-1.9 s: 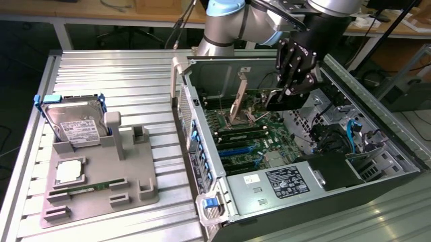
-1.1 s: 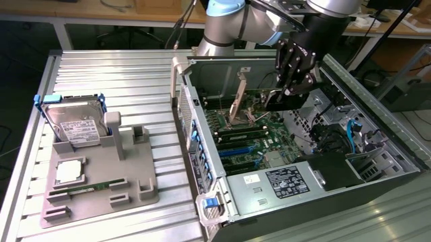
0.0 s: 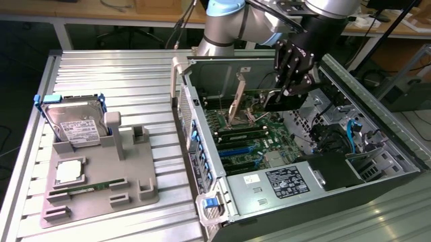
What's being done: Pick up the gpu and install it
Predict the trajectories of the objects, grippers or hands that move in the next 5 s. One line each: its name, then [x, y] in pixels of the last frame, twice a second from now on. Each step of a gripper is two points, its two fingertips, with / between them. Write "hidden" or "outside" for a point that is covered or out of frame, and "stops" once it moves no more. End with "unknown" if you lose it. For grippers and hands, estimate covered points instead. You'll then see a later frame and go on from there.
graphics card with metal bracket: [268, 99] [267, 100] [267, 100] [266, 100] [265, 101] [265, 101] [264, 102] [263, 102] [262, 103] stops
gripper: [276, 94]/[280, 100] [276, 94]/[279, 100] [275, 94]/[278, 100] [274, 95]/[278, 100] [274, 95]/[277, 101] [273, 95]/[276, 101] [273, 96]/[276, 101] [272, 96]/[275, 102] [271, 97]/[274, 102] [270, 97]/[273, 103] [268, 99]/[271, 105]

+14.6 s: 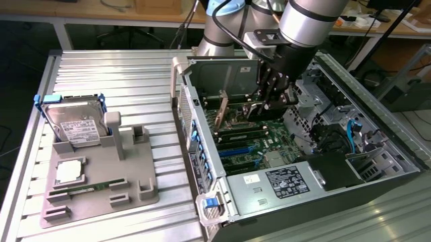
graphics card with metal bracket: [251, 110] [251, 111] [251, 111] [251, 111] [251, 111] [252, 113] [252, 115] [253, 118] stops
gripper: [259, 106]/[262, 111] [259, 106]/[262, 111] [259, 106]/[262, 112] [259, 106]/[261, 112] [259, 106]/[261, 112] [259, 107]/[262, 113] [259, 110]/[262, 116] [260, 113]/[263, 119] stops

